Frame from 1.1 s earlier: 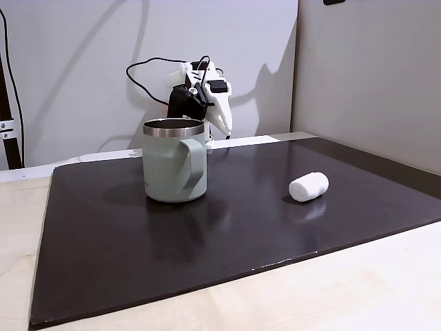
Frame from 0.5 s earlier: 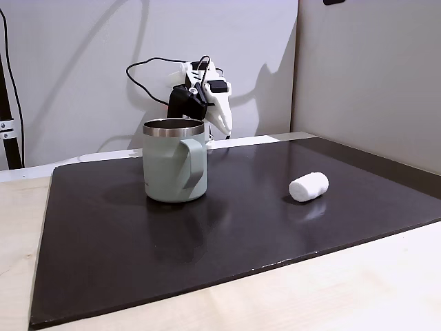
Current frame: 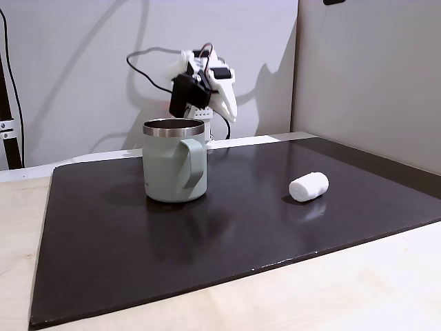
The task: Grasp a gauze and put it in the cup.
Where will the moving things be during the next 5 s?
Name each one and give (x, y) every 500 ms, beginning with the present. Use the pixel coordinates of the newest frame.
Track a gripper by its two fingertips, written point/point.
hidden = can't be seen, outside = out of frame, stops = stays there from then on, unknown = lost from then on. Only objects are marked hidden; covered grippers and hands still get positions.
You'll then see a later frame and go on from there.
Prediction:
white gauze roll: (309, 187) (309, 187) (309, 187) (309, 187) (309, 187) (309, 187) (308, 186) (304, 170) (300, 101) (238, 55) (170, 65)
white robot gripper: (232, 122)/(235, 121) (243, 117)/(245, 114) (252, 129)/(263, 128) (275, 146)/(297, 142) (288, 174)/(316, 170) (295, 195)/(321, 193) (297, 195)/(318, 193) (298, 179)/(311, 177) (294, 112)/(306, 109) (233, 64)/(239, 61) (167, 72)/(165, 70)

